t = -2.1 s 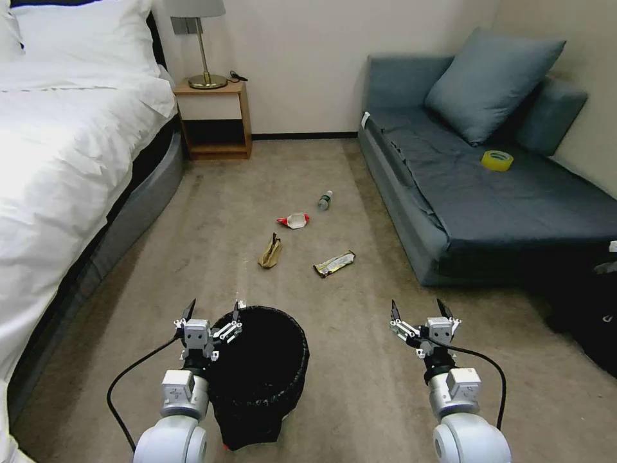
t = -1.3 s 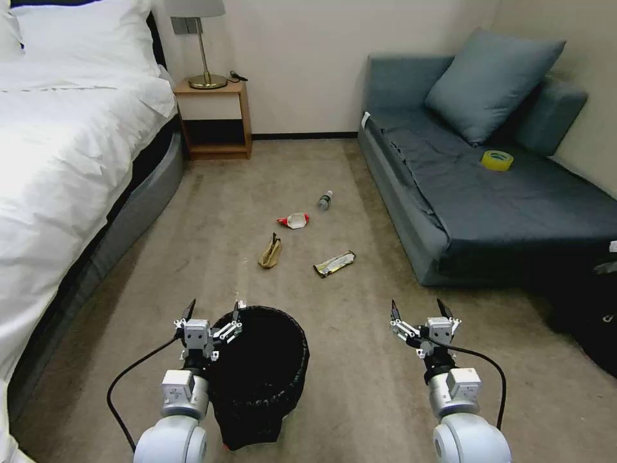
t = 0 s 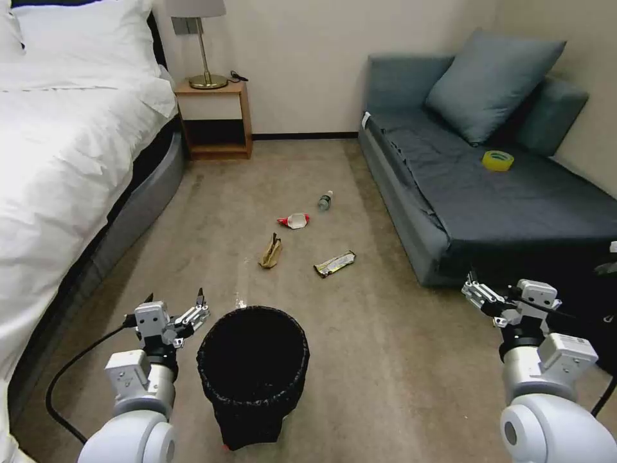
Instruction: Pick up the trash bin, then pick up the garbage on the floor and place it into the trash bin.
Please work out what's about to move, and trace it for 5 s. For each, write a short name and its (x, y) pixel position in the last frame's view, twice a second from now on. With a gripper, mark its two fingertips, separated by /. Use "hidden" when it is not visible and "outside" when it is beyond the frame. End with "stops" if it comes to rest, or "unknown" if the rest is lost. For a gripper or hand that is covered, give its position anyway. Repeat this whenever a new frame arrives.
black trash bin: (254, 374) (254, 374) (254, 374) (254, 374) (254, 374) (241, 364) (228, 354) (216, 349) (203, 351) (190, 353) (184, 352)
yellow and silver snack wrapper: (335, 264) (335, 264) (335, 264) (335, 264) (335, 264) (335, 264) (335, 264) (335, 266) (336, 272) (336, 277) (338, 297)
brown paper bag: (270, 253) (270, 253) (270, 253) (270, 253) (270, 253) (270, 253) (270, 253) (270, 255) (269, 259) (269, 264) (267, 284)
crushed red and white paper cup: (294, 221) (294, 221) (294, 221) (294, 221) (294, 221) (294, 221) (294, 221) (294, 222) (294, 226) (294, 230) (293, 245)
robot's left gripper: (151, 302)/(202, 294) (154, 338)/(203, 328) (165, 349)/(210, 340) (185, 364)/(226, 355) (195, 366)/(222, 359) (214, 368)/(218, 367) (204, 359)/(205, 358) (143, 324)/(145, 323) (132, 334)/(134, 333) (135, 336)/(136, 336) (128, 336)/(130, 336)
robot's right gripper: (533, 280)/(473, 268) (534, 279)/(474, 267) (533, 283)/(472, 271) (532, 282)/(472, 271) (529, 281)/(470, 270) (528, 279)/(469, 267) (528, 277)/(471, 264) (529, 271)/(473, 257) (504, 270)/(450, 262) (497, 270)/(443, 264) (493, 271)/(440, 266)

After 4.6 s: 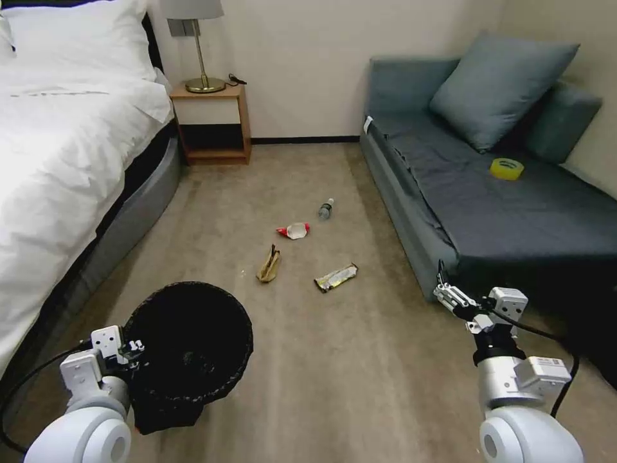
black trash bin: (187, 353) (183, 352) (179, 351) (176, 349) (174, 346) (174, 344) (172, 346) (170, 351) stops
yellow and silver snack wrapper: (336, 278) (339, 302) (341, 327) (342, 350) (343, 360) stops
brown paper bag: (269, 265) (266, 288) (262, 312) (258, 335) (256, 344) stops
crushed red and white paper cup: (294, 231) (293, 248) (291, 266) (290, 281) (290, 288) stops
robot's left gripper: (134, 336)/(135, 336) (127, 337)/(129, 336) (125, 335)/(126, 334) (121, 333)/(122, 333) (119, 330)/(120, 329) (122, 328)/(123, 328) (120, 333)/(121, 333) (117, 340)/(119, 339) stops
robot's right gripper: (496, 270)/(442, 265) (493, 271)/(440, 266) (488, 273)/(435, 268) (476, 274)/(425, 269) (471, 272)/(420, 269) (434, 301)/(394, 289) (365, 356)/(330, 348) (371, 335)/(345, 357) (365, 337)/(343, 363) (371, 362)/(341, 372) (352, 363)/(321, 369)

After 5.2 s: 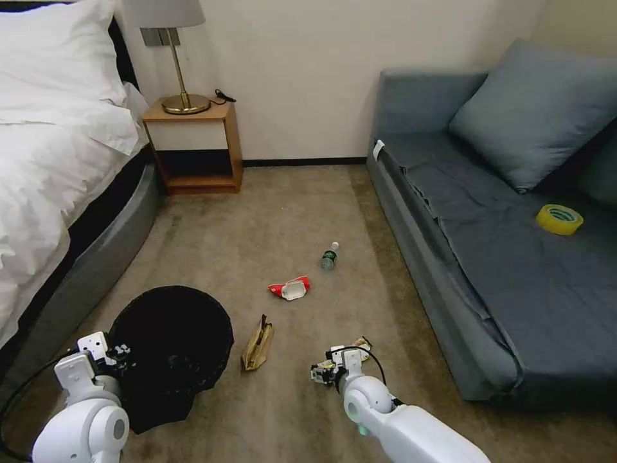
robot's right gripper: (345, 363)/(313, 368) (348, 363)/(317, 369) (349, 363)/(327, 368) (344, 366)/(333, 369) (341, 367)/(341, 367) (345, 361)/(345, 361) (358, 363)/(345, 366) (355, 363)/(327, 371) (351, 364)/(326, 372) (345, 370)/(332, 374) (346, 375)/(344, 376)

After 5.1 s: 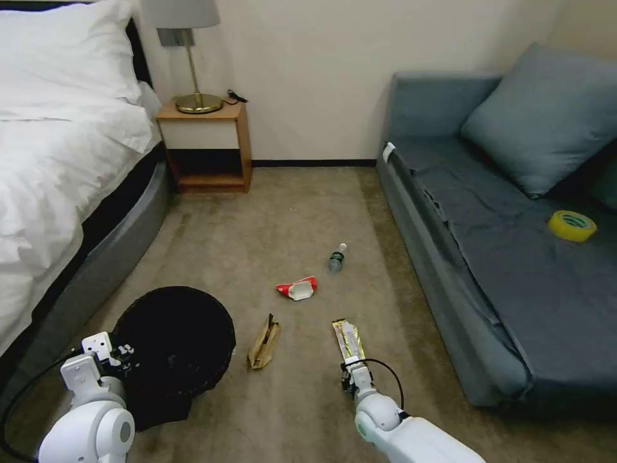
black trash bin: (174, 355) (177, 354) (187, 352) (199, 350) (199, 347) (198, 344) (191, 343) (180, 341) (173, 340) (171, 341) (155, 343)
yellow and silver snack wrapper: (351, 350) (358, 343) (327, 313) (260, 274) (233, 305) (206, 336) (188, 347) (178, 346) (170, 344) (169, 345) (154, 346)
brown paper bag: (264, 343) (260, 344) (258, 344) (258, 344) (258, 344) (258, 344) (258, 344) (258, 345) (257, 352) (255, 370) (255, 370)
crushed red and white paper cup: (298, 288) (294, 288) (292, 288) (292, 288) (292, 288) (292, 288) (292, 288) (292, 289) (292, 293) (291, 305) (291, 305)
robot's left gripper: (120, 343)/(122, 342) (126, 341)/(127, 341) (134, 340)/(135, 340) (153, 337)/(154, 337) (152, 334)/(153, 334) (151, 332)/(152, 332) (142, 330)/(143, 330) (129, 330)/(130, 330) (120, 329)/(122, 328) (118, 329)/(119, 329) (104, 331)/(105, 331)
robot's right gripper: (354, 373)/(354, 373) (365, 362)/(365, 362) (347, 331)/(347, 331) (234, 304)/(234, 304) (203, 349)/(201, 350) (239, 308)/(215, 321) (402, 223)/(353, 233) (441, 271)/(385, 272) (429, 275)/(375, 277) (406, 267)/(356, 273) (333, 295)/(295, 300)

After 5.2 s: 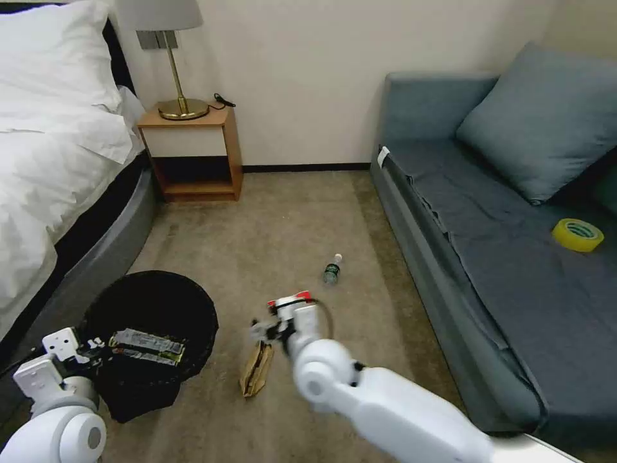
black trash bin: (148, 343) (138, 349) (136, 350) (135, 352) (135, 351) (138, 350) (146, 348) (164, 350) (169, 349) (170, 347) (165, 343)
yellow and silver snack wrapper: (148, 347) (136, 352) (135, 353) (134, 354) (134, 353) (137, 352) (145, 351) (162, 354) (166, 352) (162, 357) (155, 358)
brown paper bag: (255, 370) (255, 370) (255, 370) (255, 370) (255, 367) (259, 352) (264, 294) (191, 273) (175, 312) (182, 341) (182, 351)
robot's left gripper: (91, 336)/(92, 335) (77, 342)/(78, 342) (73, 345)/(75, 344) (72, 345)/(73, 345) (76, 344)/(77, 343) (78, 343)/(79, 342) (86, 341)/(88, 341) (110, 340)/(111, 340) (117, 340)/(118, 339) (119, 337)/(120, 337) (112, 335)/(113, 335)
robot's right gripper: (291, 314)/(254, 323) (276, 352)/(243, 367) (274, 360)/(242, 376) (270, 363)/(240, 380) (263, 369)/(250, 377) (262, 365)/(260, 366) (289, 296)/(289, 296) (205, 277)/(205, 277) (185, 334)/(182, 336) (230, 258)/(201, 269) (411, 192)/(357, 202)

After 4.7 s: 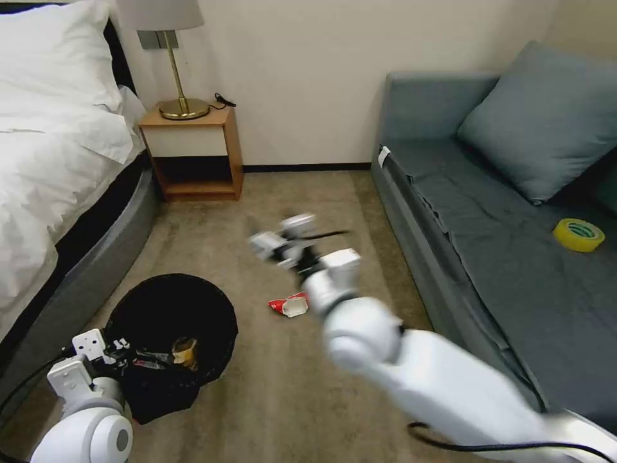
black trash bin: (171, 345) (162, 341) (157, 340) (156, 340) (155, 340) (154, 342) (152, 344) stops
yellow and silver snack wrapper: (160, 360) (151, 357) (148, 356) (147, 355) (146, 355) (145, 356) (143, 359) stops
brown paper bag: (185, 353) (179, 349) (174, 347) (174, 347) (173, 346) (172, 348) (170, 350) stops
crushed red and white paper cup: (291, 305) (291, 305) (291, 305) (290, 324) (289, 342) (289, 358) (288, 364) stops
robot's left gripper: (116, 335)/(117, 335) (108, 334)/(110, 334) (101, 333)/(103, 332) (99, 333)/(101, 332) (99, 332)/(101, 331) (98, 334)/(99, 333) (95, 337)/(97, 336) (91, 339)/(92, 339) stops
robot's right gripper: (300, 204)/(262, 214) (443, 231)/(386, 237) (425, 271)/(370, 273) (420, 267)/(365, 270) (416, 264)/(364, 267) (399, 260)/(350, 267) (332, 248)/(296, 274) (283, 315)/(266, 350) (290, 346)/(281, 382) (287, 348)/(281, 378) (291, 351)/(287, 375)

